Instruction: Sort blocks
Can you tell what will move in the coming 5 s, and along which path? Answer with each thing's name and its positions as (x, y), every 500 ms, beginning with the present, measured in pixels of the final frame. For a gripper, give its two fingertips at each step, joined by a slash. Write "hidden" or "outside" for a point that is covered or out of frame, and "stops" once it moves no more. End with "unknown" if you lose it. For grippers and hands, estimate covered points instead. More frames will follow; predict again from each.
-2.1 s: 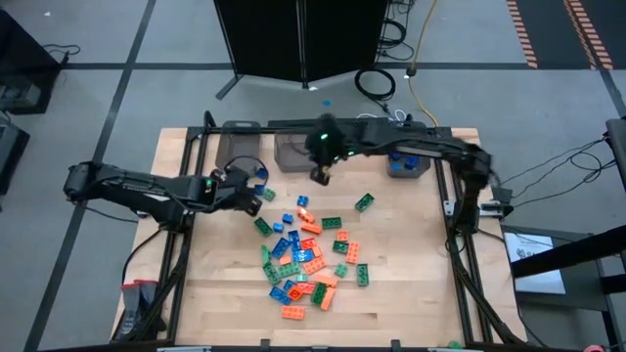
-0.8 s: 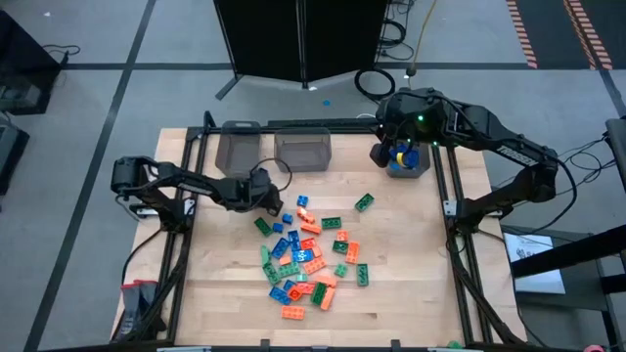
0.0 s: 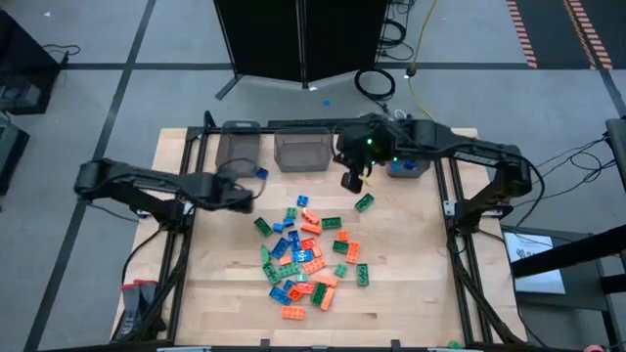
small blue brick: (302, 200) (302, 200) (302, 200) (302, 200) (302, 200) (305, 202) (308, 203) (311, 204) (311, 204) (311, 204) (319, 204)
small blue brick: hidden hidden hidden hidden (248, 184) (278, 191) (296, 196) (297, 197) (297, 197) (297, 197) (304, 205)
robot's left gripper: (227, 190)/(227, 190) (216, 185)/(218, 184) (213, 191)/(214, 191) (270, 198)/(270, 198) (236, 182)/(236, 182) (255, 181)/(255, 181) (287, 184)/(287, 184) (260, 167)/(260, 167) (260, 170)/(260, 170) (267, 178)/(267, 178) (302, 210)/(302, 210)
robot's right gripper: (333, 161)/(333, 161) (331, 163)/(331, 163) (331, 171)/(331, 171) (330, 176)/(330, 176) (330, 176)/(330, 176) (330, 177)/(330, 177) (332, 170)/(332, 170) (331, 170)/(331, 170) (331, 170)/(331, 170) (331, 172)/(331, 172) (331, 176)/(331, 176)

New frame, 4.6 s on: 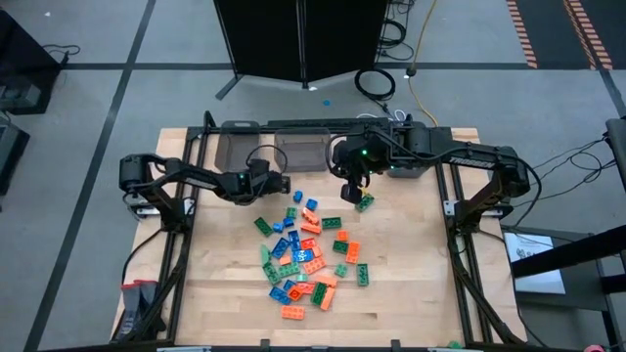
small blue brick: (311, 204) (321, 204) (325, 204) hidden hidden hidden hidden (339, 204) hidden hidden hidden
small blue brick: (297, 197) (306, 208) (309, 212) stops
small green brick: (291, 212) (294, 221) stops
robot's left gripper: (273, 182)/(273, 182) (305, 209)/(305, 209) (290, 185)/(290, 185) (256, 170)/(257, 172) (253, 172)/(257, 179) stops
robot's right gripper: (331, 172)/(331, 172) (337, 179)/(337, 179) (338, 197)/(339, 191) (323, 205)/(330, 193) (317, 203)/(326, 192) (323, 205)/(333, 195) (339, 203)/(349, 193) (332, 198)/(343, 189) (333, 211)/(343, 201) (336, 207)/(340, 203) (349, 188)/(354, 184)

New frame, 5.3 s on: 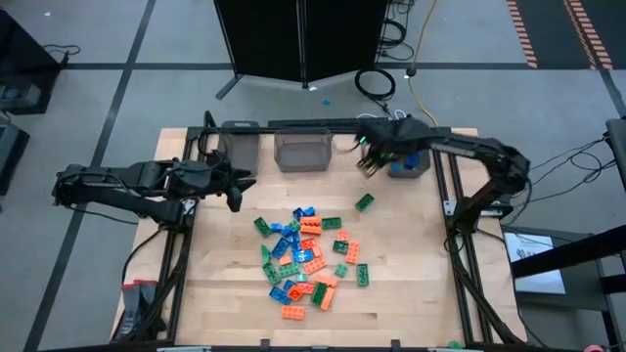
robot's left gripper: (250, 174)/(255, 181) (252, 175)/(258, 183) (247, 169)/(252, 176) (239, 167)/(245, 174) (233, 162)/(239, 169) (230, 166)/(236, 173) stops
robot's right gripper: (378, 157)/(384, 153) (403, 143)/(410, 140) (403, 151)/(416, 145) (367, 158)/(378, 152) (320, 185)/(324, 172) (309, 205)/(305, 190) (312, 217)/(307, 203) (309, 212)/(307, 204) (306, 213)/(304, 204) (309, 216)/(307, 207) (309, 213)/(308, 209)

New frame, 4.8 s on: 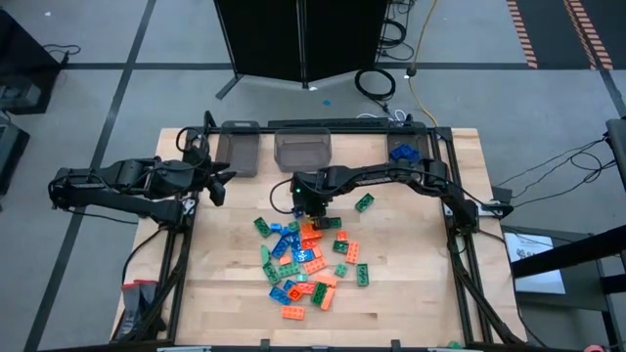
robot's right gripper: (308, 213)/(308, 209) (312, 199)/(312, 195) (363, 141)/(365, 137) (394, 150)/(397, 147) (392, 153)/(402, 146) (360, 165)/(362, 154) (358, 199)/(354, 187) (363, 213)/(355, 198) (361, 210)/(358, 204) (342, 196)/(340, 190) (301, 133)/(303, 126)

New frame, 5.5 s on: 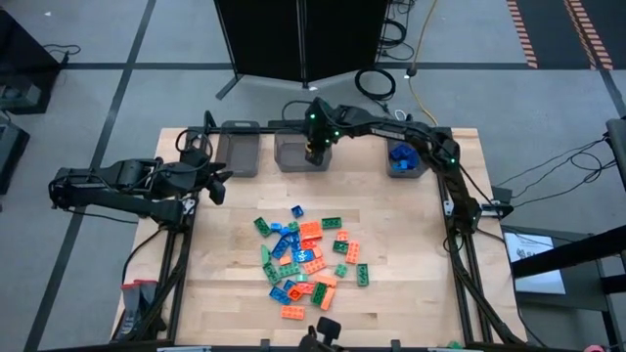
robot's right gripper: (307, 150)/(309, 145) (305, 156)/(312, 143) (319, 202)/(316, 187) (330, 226)/(327, 211) (325, 231)/(323, 215) (328, 227)/(328, 217) (321, 213)/(321, 206) (303, 140)/(306, 134) (309, 146)/(312, 141) (310, 153)/(315, 145) (301, 160)/(304, 151)

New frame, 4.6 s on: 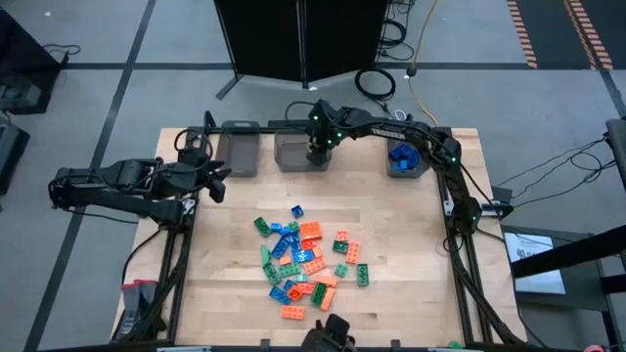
long orange brick: (309, 227) (309, 227) (309, 227) (308, 227) (308, 226) (309, 220) hidden (285, 181) (260, 166) (240, 154) (238, 154)
long orange brick: (311, 234) (311, 234) (311, 234) (310, 234) (310, 234) (309, 233) (308, 231) (312, 221) (316, 215) stops
robot's right gripper: (309, 154)/(316, 144) (302, 172)/(302, 164) (324, 239)/(319, 227) (317, 235)/(313, 223) (315, 240)/(312, 227) (317, 232)/(316, 227) (316, 230)/(315, 228) (306, 206)/(307, 203) (267, 159)/(268, 156) (248, 154)/(250, 152) (245, 154)/(246, 152)

